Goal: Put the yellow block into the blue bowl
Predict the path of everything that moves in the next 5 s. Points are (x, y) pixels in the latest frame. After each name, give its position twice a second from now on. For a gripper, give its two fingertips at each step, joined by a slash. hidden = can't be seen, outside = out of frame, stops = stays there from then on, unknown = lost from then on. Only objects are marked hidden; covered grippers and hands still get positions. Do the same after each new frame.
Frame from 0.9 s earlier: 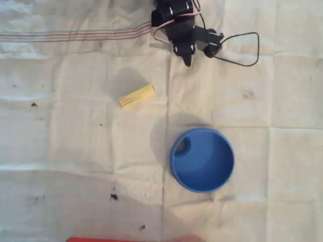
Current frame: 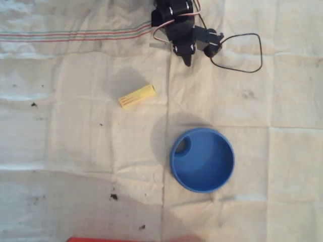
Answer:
gripper: (188, 64)/(188, 64) (188, 64)/(188, 64) (188, 64)/(188, 64) (190, 64)/(190, 64) (197, 76)/(197, 76) (203, 86)/(203, 86) (176, 80)/(176, 80) (141, 80)/(145, 89) (141, 81)/(150, 95) (137, 84)/(147, 98) (132, 86)/(141, 99)

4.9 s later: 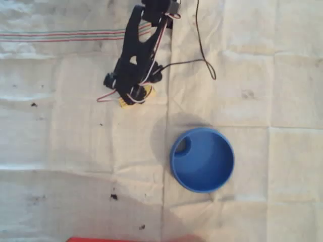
yellow block: (137, 96) (136, 97) (134, 98) (152, 110) (182, 131) (193, 152) (203, 156) (208, 161) (208, 169) stops
gripper: (132, 84)/(141, 98) (131, 90)/(140, 103) (131, 93)/(133, 96) (135, 103)/(138, 107) (174, 133)/(177, 136) (184, 158)/(188, 160) (203, 159)/(207, 161) (203, 160)/(217, 167) (197, 128)/(197, 128) (189, 74)/(189, 74) (184, 63)/(184, 63)

